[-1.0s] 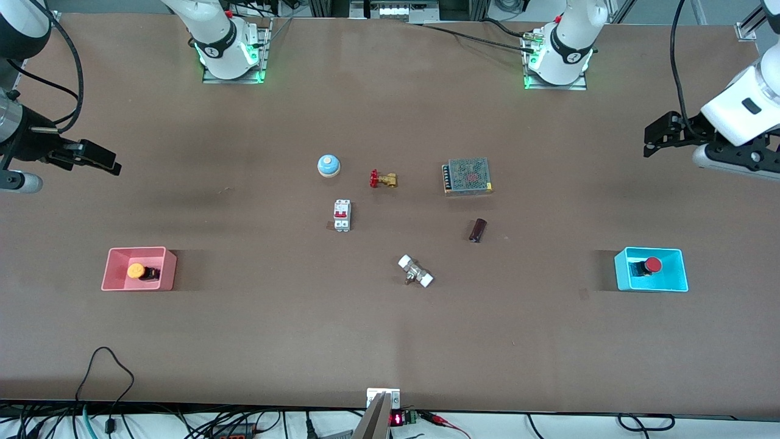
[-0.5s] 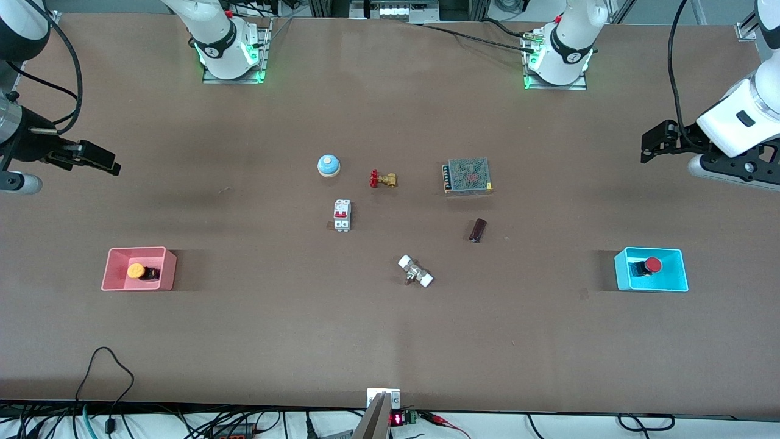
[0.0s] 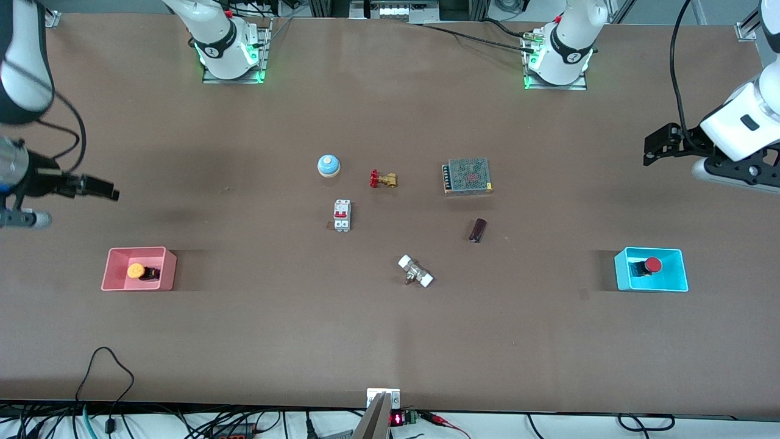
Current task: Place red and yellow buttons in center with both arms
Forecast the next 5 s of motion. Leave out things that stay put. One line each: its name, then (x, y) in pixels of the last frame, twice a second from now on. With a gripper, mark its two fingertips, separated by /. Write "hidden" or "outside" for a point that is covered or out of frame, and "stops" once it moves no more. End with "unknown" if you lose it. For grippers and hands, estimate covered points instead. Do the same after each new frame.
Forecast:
yellow push button: (143, 272) (143, 272) (143, 272) (143, 272) (143, 272) (143, 272) (143, 272) (179, 258) (223, 241) (245, 236) (252, 240)
red push button: (648, 266) (648, 266) (648, 266) (648, 266) (648, 266) (648, 266) (648, 266) (656, 265) (665, 263) (637, 253) (582, 238)
robot's left gripper: (646, 162)/(696, 171) (656, 188)/(703, 195) (669, 241)/(712, 243) (656, 267)/(695, 270) (636, 266)/(671, 269) (634, 266)/(668, 269) (634, 268)/(668, 270) (634, 268)/(658, 270) (645, 272)/(658, 273) (667, 245)/(681, 246) (584, 233)/(597, 233)
robot's right gripper: (76, 194)/(116, 196) (84, 244)/(123, 246) (99, 265)/(135, 268) (116, 273)/(151, 275) (122, 272)/(156, 273) (131, 274)/(152, 274) (136, 274)/(149, 274) (133, 252)/(147, 251) (211, 236)/(225, 236) (243, 244)/(255, 243) (249, 245)/(262, 245)

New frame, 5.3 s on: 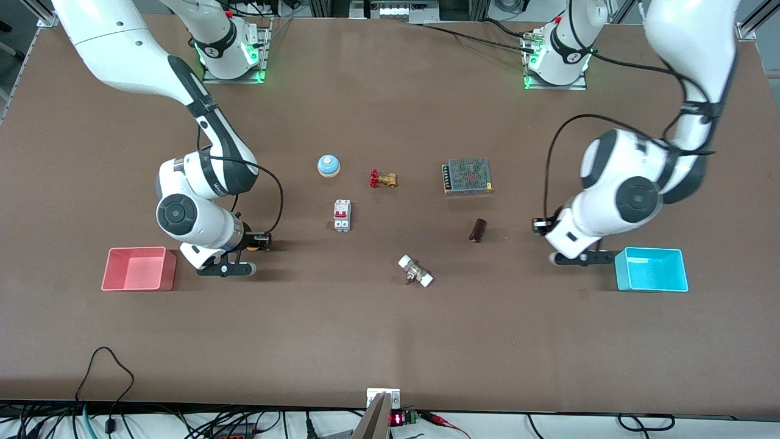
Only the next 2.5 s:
red push button: (545, 228) (527, 232) (512, 235) stops
robot's left gripper: (539, 230)/(552, 229) (515, 235)/(526, 234) (510, 239)/(529, 238) (521, 230)/(557, 229) (558, 218)/(602, 219) (578, 201)/(626, 203)
robot's right gripper: (250, 245)/(264, 245) (246, 245)/(268, 245) (230, 247)/(263, 248) (154, 225)/(193, 228) (94, 166)/(138, 171) (97, 165)/(140, 170)

